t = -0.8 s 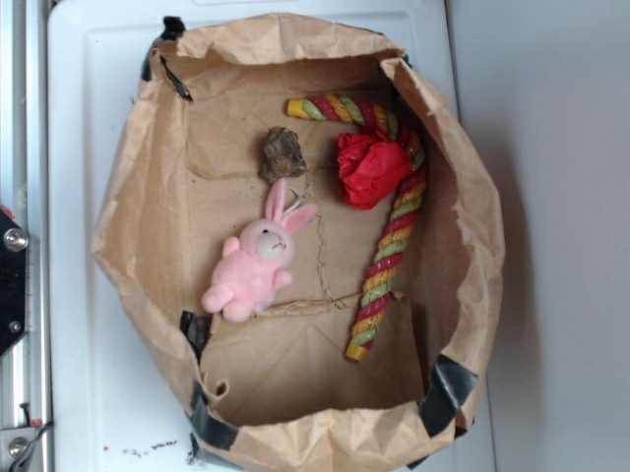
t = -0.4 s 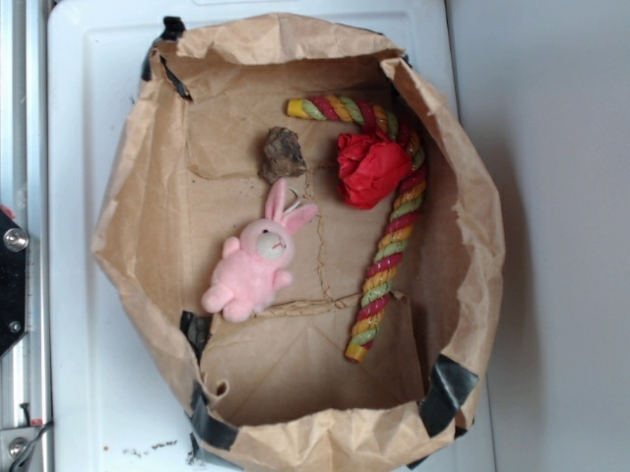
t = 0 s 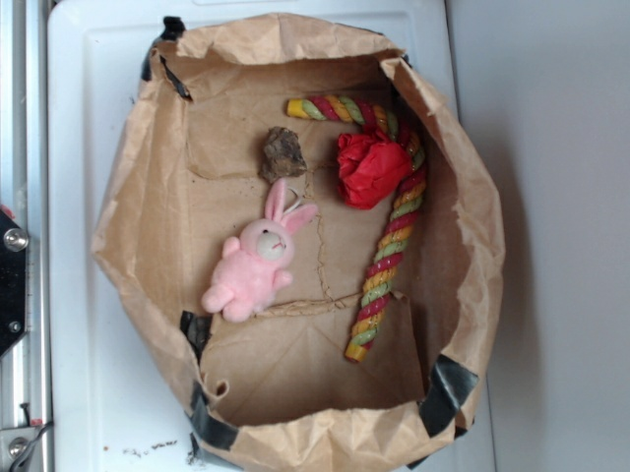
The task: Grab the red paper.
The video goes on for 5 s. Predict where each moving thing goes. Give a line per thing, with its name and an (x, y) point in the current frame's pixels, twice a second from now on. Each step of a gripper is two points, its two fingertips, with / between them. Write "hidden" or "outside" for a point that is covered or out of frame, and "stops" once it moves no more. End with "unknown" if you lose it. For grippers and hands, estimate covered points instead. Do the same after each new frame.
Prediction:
crumpled red paper: (372, 170) (372, 170) (372, 170) (372, 170) (372, 170) (372, 170) (372, 170) (373, 170) (375, 170) (377, 171) (365, 185)
black robot gripper: outside outside (197, 328)/(202, 187) (224, 303)/(229, 165) (276, 266)/(281, 135) (332, 247)/(337, 121) (371, 241)/(375, 119) (380, 238)/(384, 120) (384, 218)/(387, 128) (382, 202)/(384, 142) (364, 218)/(367, 153)

